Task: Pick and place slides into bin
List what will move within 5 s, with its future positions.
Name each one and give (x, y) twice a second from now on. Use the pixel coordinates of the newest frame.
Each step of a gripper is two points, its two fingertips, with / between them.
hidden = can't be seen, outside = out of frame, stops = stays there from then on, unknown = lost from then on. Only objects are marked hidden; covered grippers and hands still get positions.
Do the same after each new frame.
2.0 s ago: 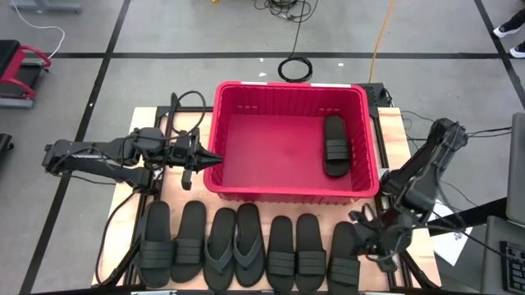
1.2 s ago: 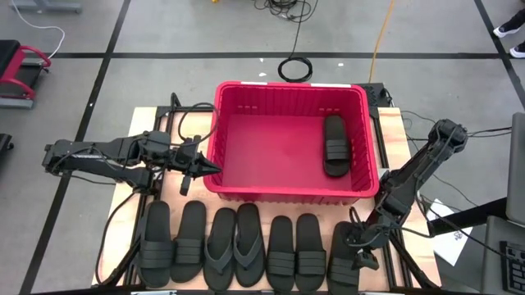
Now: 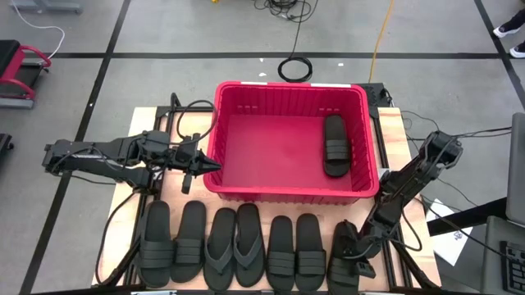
black slide sandal: (344, 258) (347, 267) (349, 269) (352, 233) (347, 199) (332, 165) (317, 131) (314, 110) (319, 132) (309, 137) (308, 142)
robot's left gripper: (221, 167)/(221, 168) (221, 167)/(221, 168) (221, 167)/(221, 168) (222, 164)/(221, 166) (223, 159)/(223, 161) (223, 153)/(223, 154) (221, 140)/(222, 141) (219, 132)/(219, 133) stops
robot's right gripper: (349, 277)/(348, 271) (354, 290)/(354, 290) outside (367, 274)/(367, 274) (357, 219)/(357, 218) (343, 188)/(343, 187) (322, 147)/(322, 146) (317, 128)/(317, 128) (326, 147)/(326, 147) (312, 151)/(312, 151) (310, 155)/(309, 155)

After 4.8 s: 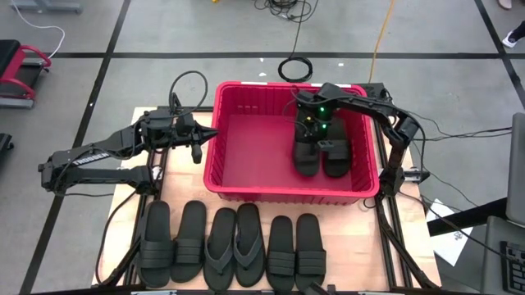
robot's right gripper: (312, 153)/(312, 153) (313, 153)/(312, 153) (315, 153)/(315, 152) (315, 156)/(315, 156) (319, 155)/(318, 155) (318, 153)/(317, 153) (317, 154)/(317, 154) (317, 156)/(315, 152) (317, 155)/(314, 149) (314, 150)/(311, 142) (318, 141)/(315, 131)

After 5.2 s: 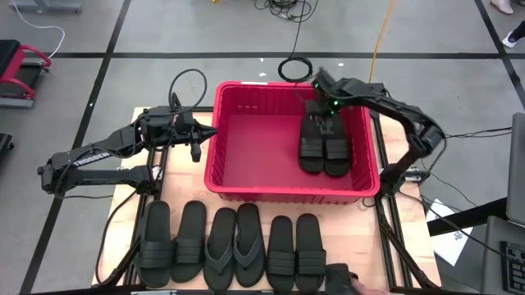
robot's left gripper: (217, 130)/(218, 132) (218, 132)/(218, 134) (218, 133)/(219, 134) (218, 132)/(218, 134) (218, 134)/(219, 135) (220, 134)/(220, 135) (246, 121)/(246, 123) (298, 193)/(298, 195) (288, 217)/(287, 219) (241, 150)/(241, 152) (241, 135)/(241, 137)
robot's right gripper: (313, 123)/(313, 112) (294, 78)/(294, 77) (278, 108)/(278, 108) (315, 115)/(315, 115) (320, 128)/(320, 128) (325, 136)/(325, 136) (337, 146)/(337, 146) (351, 151)/(351, 151) (348, 154)/(348, 154) stops

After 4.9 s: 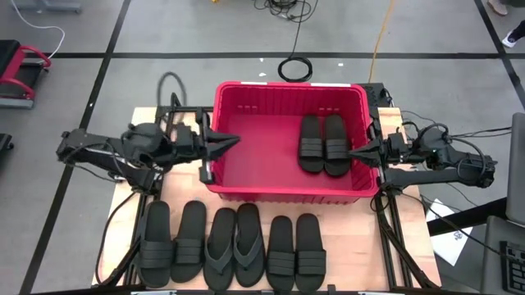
black slide sandal: (310, 252) (310, 252) (310, 252) (310, 252) (310, 252) (310, 252) (310, 252) (310, 252) (312, 255) (315, 259) (321, 257)
robot's left gripper: (241, 136)/(241, 138) (226, 120)/(227, 122) (214, 132)/(215, 134) (213, 146)/(213, 148) (213, 154)/(213, 156) stops
robot's right gripper: (348, 153)/(348, 153) (338, 181)/(338, 181) (326, 213)/(323, 209) (329, 252)/(321, 241) (319, 264)/(316, 253) (320, 261)/(318, 251) (318, 262)/(316, 252) (316, 270)/(314, 261) (315, 270)/(314, 269) (320, 275)/(320, 274) (334, 293)/(334, 292)

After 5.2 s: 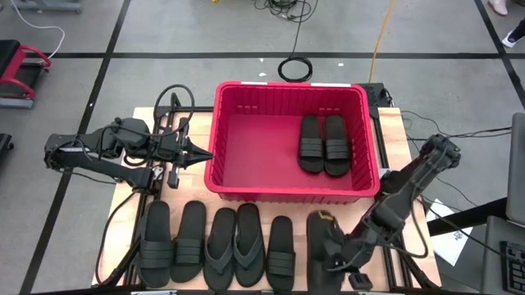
black slide sandal: (324, 256) (313, 187) (320, 145) (316, 120) (294, 121) (288, 127) (282, 134) (282, 140) (285, 143) stops
robot's left gripper: (213, 156)/(213, 157) (213, 153)/(213, 155) (214, 139)/(214, 141) (212, 126)/(212, 127) (212, 125)/(212, 127) (198, 109)/(198, 110) (195, 99)/(196, 100) stops
robot's right gripper: (332, 275)/(331, 275) (319, 206)/(319, 206) (334, 145)/(334, 144) (322, 135)/(321, 135) (299, 135)/(299, 135) (292, 139)/(292, 139) (285, 145)/(285, 145) (281, 148)/(281, 147) (288, 152)/(288, 152) (287, 152)/(287, 152) (291, 152)/(291, 152)

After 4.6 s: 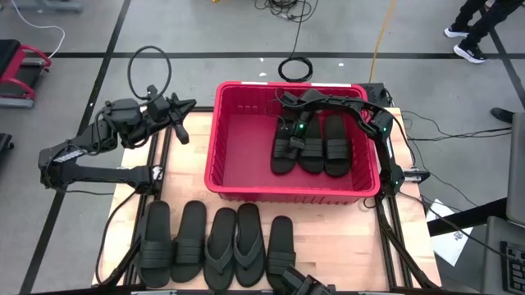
robot's left gripper: (196, 100)/(196, 102) (196, 100)/(196, 102) (196, 101)/(197, 103) (198, 104)/(199, 106) (198, 104)/(199, 106) (199, 105)/(200, 106) (200, 107)/(201, 109) (204, 113)/(204, 114) (225, 142)/(225, 144) (247, 194)/(246, 195) (254, 229)/(252, 232)
robot's right gripper: (288, 152)/(288, 152) (292, 152)/(292, 152) (293, 153)/(293, 149) (292, 152)/(291, 145) (291, 142)/(291, 132) (276, 103)/(276, 97) (273, 124)/(273, 124) (305, 131)/(305, 131) (312, 135)/(312, 135) (317, 150)/(317, 150) (323, 151)/(323, 151)

